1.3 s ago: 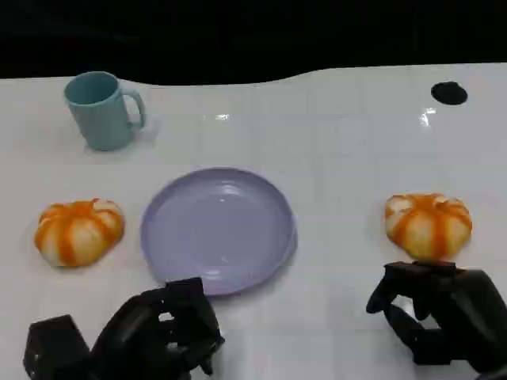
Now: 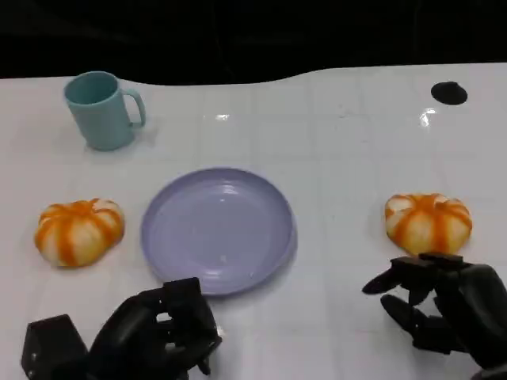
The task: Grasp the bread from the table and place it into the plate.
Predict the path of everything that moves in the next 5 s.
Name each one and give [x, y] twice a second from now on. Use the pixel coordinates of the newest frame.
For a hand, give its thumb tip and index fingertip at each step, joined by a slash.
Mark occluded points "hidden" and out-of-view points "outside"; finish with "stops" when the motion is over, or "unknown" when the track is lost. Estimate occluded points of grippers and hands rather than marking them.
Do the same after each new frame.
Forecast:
orange striped bread roll: [429, 227] [429, 227] [429, 227] [429, 227] [429, 227] [432, 225] [411, 215] [384, 203] [328, 211] [263, 204] [240, 226]
right black robot hand: [382, 298]/[363, 291] [397, 273]/[381, 230] [411, 262]/[395, 190] [417, 265]/[397, 185] [410, 265]/[390, 195] [410, 256]/[395, 204] [389, 247]/[377, 207] [361, 239]/[351, 209] [310, 248]/[298, 223] [246, 237]/[235, 216] [231, 237]/[210, 187]

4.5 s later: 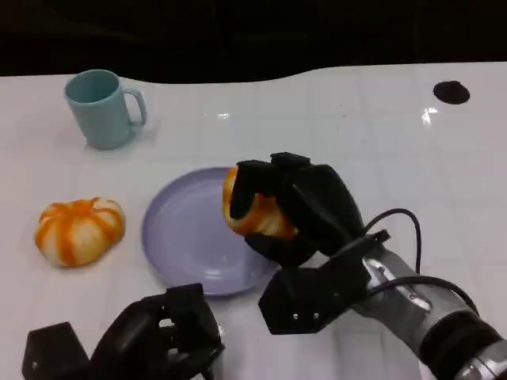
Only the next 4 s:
orange striped bread roll: [263, 204] [240, 226] [226, 239] stops
right black robot hand: [246, 237]/[235, 216] [231, 237]/[210, 187] [227, 240]/[200, 171] [250, 247]/[225, 173] [300, 255]/[279, 200] [362, 267]/[344, 260] [390, 279]/[374, 291] [395, 292]/[381, 302] [398, 299]/[385, 309]

